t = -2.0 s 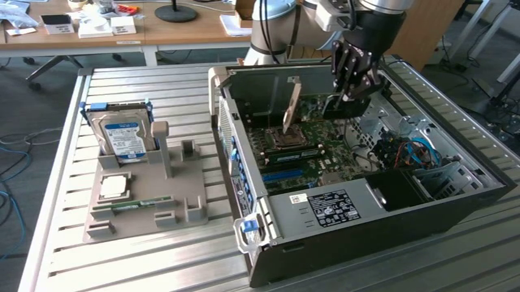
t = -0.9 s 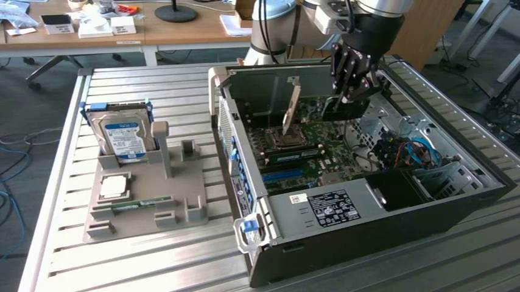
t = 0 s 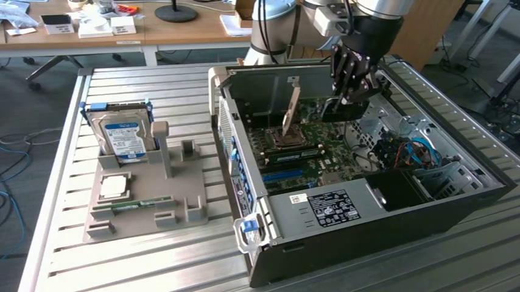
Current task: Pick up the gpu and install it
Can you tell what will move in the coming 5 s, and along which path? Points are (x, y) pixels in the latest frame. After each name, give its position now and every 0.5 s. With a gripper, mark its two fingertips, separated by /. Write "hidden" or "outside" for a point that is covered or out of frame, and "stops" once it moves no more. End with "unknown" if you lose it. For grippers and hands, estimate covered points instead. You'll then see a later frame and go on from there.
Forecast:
graphics card with metal bracket: (325, 110) (325, 111) (324, 111) (324, 111) (324, 111) (323, 112) (321, 113) (320, 115) (319, 118) (317, 122) (316, 125)
gripper: (337, 101)/(341, 107) (337, 101)/(341, 108) (337, 102)/(341, 108) (337, 102)/(341, 108) (337, 102)/(340, 108) (336, 102)/(339, 109) (334, 103)/(338, 110) (332, 106)/(336, 113) (331, 110)/(335, 117) (330, 114)/(334, 120) (329, 117)/(332, 124)

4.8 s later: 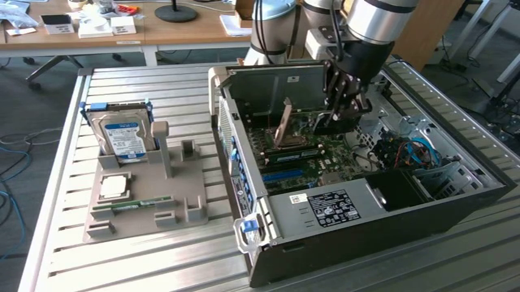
graphics card with metal bracket: (316, 124) (316, 125) (315, 127) (314, 129) (313, 132) (313, 133) (312, 134) (312, 134) (311, 136) (309, 138) (306, 140)
gripper: (329, 116)/(332, 123) (329, 117)/(332, 124) (328, 117)/(332, 124) (327, 120)/(331, 127) (327, 123)/(330, 130) (326, 125)/(330, 132) (326, 125)/(330, 132) (326, 125)/(329, 132) (324, 127)/(328, 133) (322, 130)/(326, 136) (321, 132)/(324, 138)

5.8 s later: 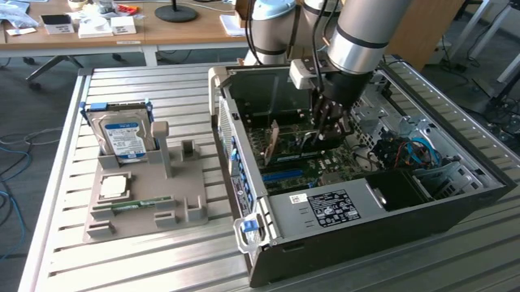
graphics card with metal bracket: (303, 143) (297, 149) (297, 149) (295, 151) (294, 153) (293, 154) (291, 154) (290, 155) (289, 156) stops
gripper: (316, 134)/(319, 141) (310, 140)/(313, 146) (310, 141)/(313, 148) (307, 142)/(311, 149) (306, 143)/(309, 150) (305, 143)/(308, 150) (304, 144)/(307, 151) (303, 146)/(306, 153) (302, 147)/(305, 154) stops

